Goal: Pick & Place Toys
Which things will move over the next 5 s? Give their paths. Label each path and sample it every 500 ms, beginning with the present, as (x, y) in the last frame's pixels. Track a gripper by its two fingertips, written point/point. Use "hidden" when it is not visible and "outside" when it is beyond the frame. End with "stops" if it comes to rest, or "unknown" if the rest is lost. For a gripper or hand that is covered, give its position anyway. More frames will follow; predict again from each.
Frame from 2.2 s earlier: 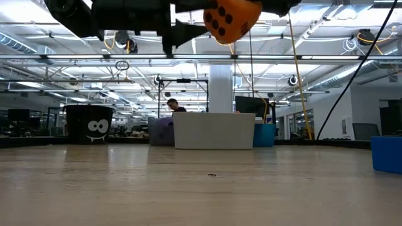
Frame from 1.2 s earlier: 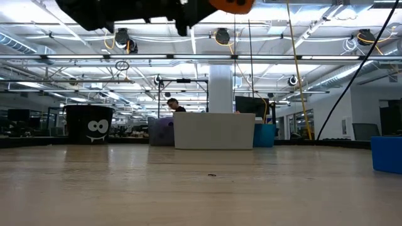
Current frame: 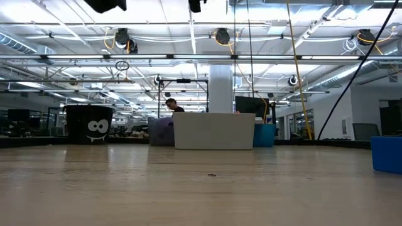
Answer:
robot's left gripper: outside outside outside outside outside outside (196, 54)/(203, 51) (196, 96)/(203, 94) (190, 105)/(198, 103) (186, 108)/(201, 106) (177, 96)/(192, 94)
robot's right gripper: outside outside outside outside (241, 22)/(239, 31) (244, 31)/(241, 39) stops

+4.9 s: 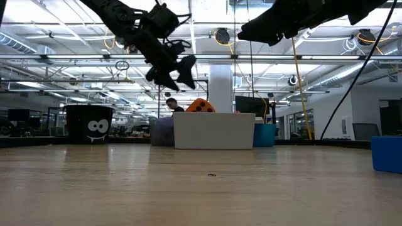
blue toy building block: (392, 154) (392, 154) (392, 154) (392, 154) (392, 154) (395, 153) (399, 156) (400, 156) (354, 159) (323, 159) (298, 158)
robot's left gripper: (182, 90)/(197, 88) (165, 116)/(181, 119) (150, 111)/(166, 118) (159, 88)/(176, 88) (174, 70)/(193, 64) (188, 48)/(207, 35) (188, 48)/(207, 35) (188, 49)/(207, 36) (188, 49)/(207, 36) (187, 50)/(207, 36) (236, 90)/(250, 54)
robot's right gripper: (244, 31)/(241, 37) (243, 28)/(240, 35) (243, 26)/(240, 33) (248, 34)/(244, 42) (349, 25)/(303, 55) outside/(361, 149) outside/(364, 147) outside/(367, 155) outside (401, 142)/(376, 141) (368, 106)/(337, 108)

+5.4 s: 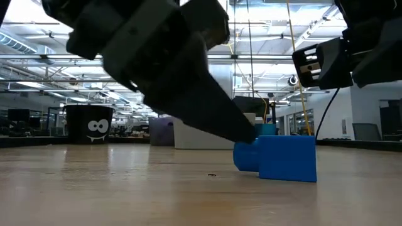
blue toy building block: (278, 158) (286, 158) (298, 159) (299, 160) (299, 160) (277, 155) (280, 137) (264, 71) (232, 37) (220, 101) (216, 114)
robot's left gripper: (249, 138)/(254, 134) (251, 158)/(254, 164) (254, 158)/(255, 159) (252, 154)/(256, 156) (244, 164)/(251, 164) (250, 158)/(257, 156) (251, 157)/(257, 156) (243, 10)/outside outside outside outside
robot's right gripper: (348, 80)/(322, 85) (347, 81)/(323, 85) (340, 83)/(318, 88) (333, 101)/(277, 112) (317, 149)/(261, 146) (281, 158)/(253, 151) (287, 165)/(257, 156) (285, 69)/(255, 81) (227, 30)/(227, 41) (221, 107)/(226, 108) (224, 84)/(230, 88)

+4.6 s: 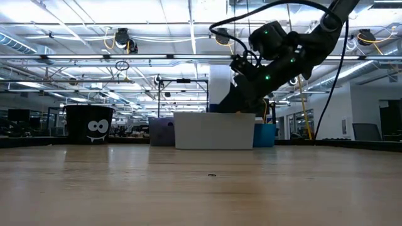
robot's left gripper: outside outside outside (118, 32)/(116, 26) (111, 57)/(109, 53) (103, 68)/(101, 63) stops
robot's right gripper: (220, 111)/(226, 111) (229, 69)/(235, 75) outside/(295, 1) (326, 16)/(320, 33) (307, 54)/(304, 66) (304, 75)/(302, 83) (304, 77)/(303, 87) stops

